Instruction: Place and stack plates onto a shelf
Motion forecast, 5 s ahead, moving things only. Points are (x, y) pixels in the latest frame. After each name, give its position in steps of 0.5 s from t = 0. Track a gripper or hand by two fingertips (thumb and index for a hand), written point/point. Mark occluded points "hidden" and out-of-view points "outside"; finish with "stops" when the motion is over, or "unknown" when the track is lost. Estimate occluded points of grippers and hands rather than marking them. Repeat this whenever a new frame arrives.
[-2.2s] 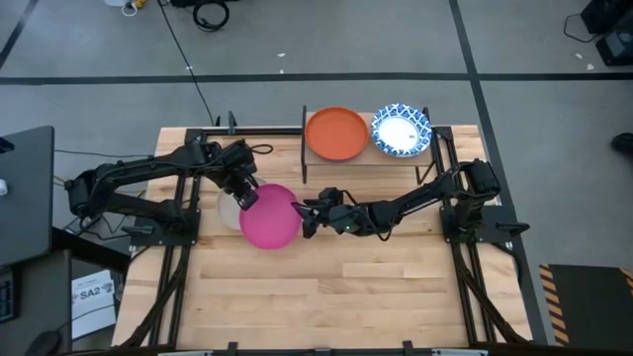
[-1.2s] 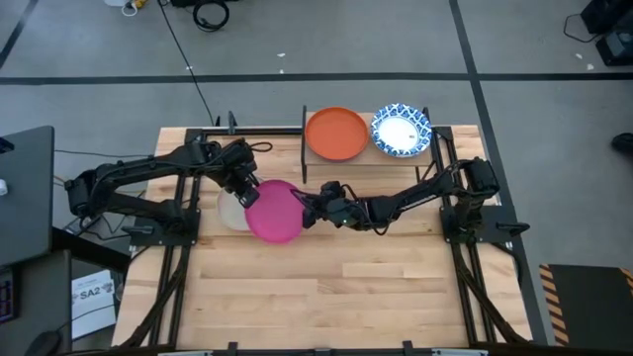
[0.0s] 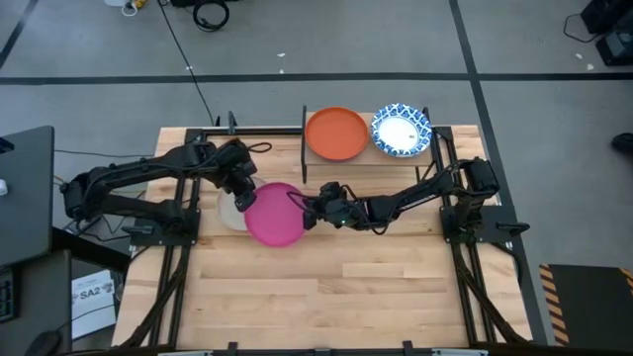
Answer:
pink plate: (276, 215) (280, 224) (278, 217) (287, 187) (318, 131) (332, 123) (336, 125) (337, 128) stops
robot's left gripper: (251, 190)/(255, 196) (244, 187)/(248, 193) (225, 188)/(229, 195) stops
robot's right gripper: (303, 202)/(304, 201) (304, 203)/(304, 203) (299, 201)/(299, 201) (307, 167)/(308, 166) (348, 114)/(348, 114) (360, 110)/(360, 110) (362, 112)/(363, 112) (361, 112)/(363, 112) (359, 113)/(366, 111) (358, 112)/(369, 109) (353, 118)/(363, 115)

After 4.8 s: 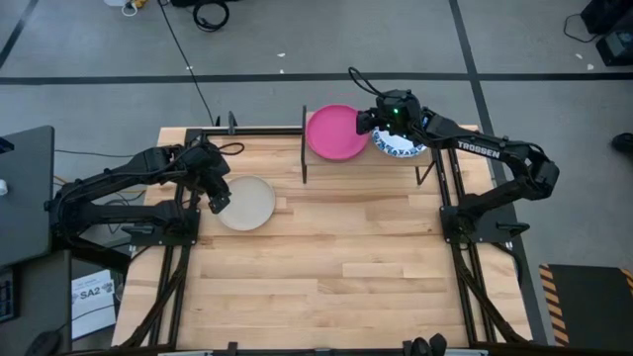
robot's left gripper: (227, 187)/(231, 194) (226, 185)/(230, 192) (228, 180)/(233, 187) (235, 171)/(240, 178) (237, 169)/(241, 175) (236, 176)/(240, 182) (237, 179)/(238, 180) (236, 179)/(236, 179) (225, 175)/(225, 176) (220, 176)/(220, 176) (231, 175)/(231, 175)
robot's right gripper: (358, 112)/(369, 109) (338, 138)/(346, 132) (324, 186)/(329, 175) (327, 217)/(330, 204) (329, 223)/(332, 210) (329, 224)/(332, 211) (329, 224)/(332, 211) (329, 223)/(332, 210) (328, 211)/(334, 199) (324, 190)/(330, 179) (313, 179)/(320, 170)

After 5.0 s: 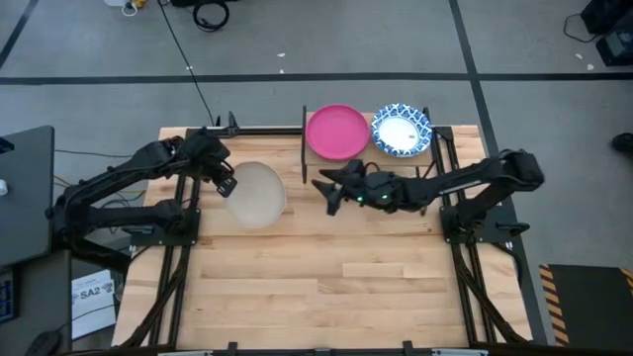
beige plate: (254, 195) (255, 196) (257, 193) (259, 192) (260, 191) (261, 191) (262, 191) (261, 193) (263, 196) (274, 189) (299, 159)
robot's left gripper: (231, 175)/(231, 175) (232, 176)/(233, 177) (232, 176)/(233, 176) (236, 173)/(236, 173) (236, 173)/(236, 173) (236, 172)/(238, 174) (234, 169)/(240, 176) (241, 173)/(246, 180) (233, 168)/(238, 176) (214, 175)/(217, 184) (215, 167)/(219, 176)
robot's right gripper: (313, 179)/(320, 170) (281, 191)/(290, 181) (280, 184)/(288, 177) (281, 184)/(288, 178) (285, 180)/(287, 178) (285, 179)/(287, 177) (287, 177)/(289, 176) (289, 175)/(289, 175) (290, 176)/(290, 176) (299, 168)/(299, 168) (327, 139)/(327, 138)

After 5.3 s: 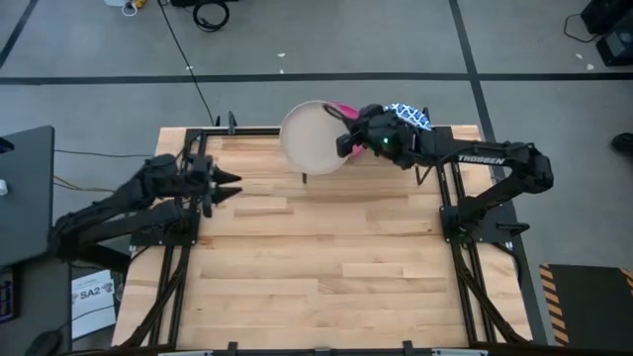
beige plate: (315, 137) (328, 124) (336, 122) (338, 125) stops
robot's left gripper: (241, 179)/(241, 188) (253, 193)/(252, 204) (253, 194)/(253, 205) (253, 194)/(253, 205) (253, 194)/(253, 205) (253, 194)/(253, 205) (252, 193)/(253, 204) (241, 189)/(242, 200) (247, 191)/(247, 203) stops
robot's right gripper: (344, 121)/(345, 120) (356, 107)/(357, 107) (364, 108)/(364, 108) (363, 109)/(365, 108) (363, 107)/(367, 107) (360, 107)/(371, 105) (342, 117)/(351, 113) (340, 141)/(342, 139) (365, 147)/(365, 147) (381, 169)/(381, 169) (393, 186)/(393, 185)

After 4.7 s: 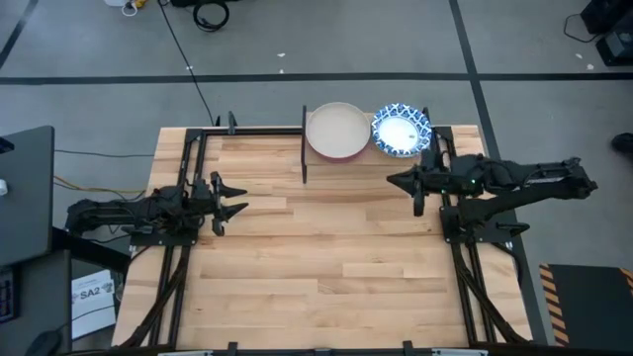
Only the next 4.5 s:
human hand: outside outside outside outside outside outside outside (7, 347)/(24, 335) (18, 353)/(38, 336) (21, 354)/(37, 342)
robot's right gripper: (386, 178)/(386, 177) (398, 189)/(398, 188) (400, 194)/(400, 194) (398, 194)/(398, 194) (393, 200)/(393, 200) stops

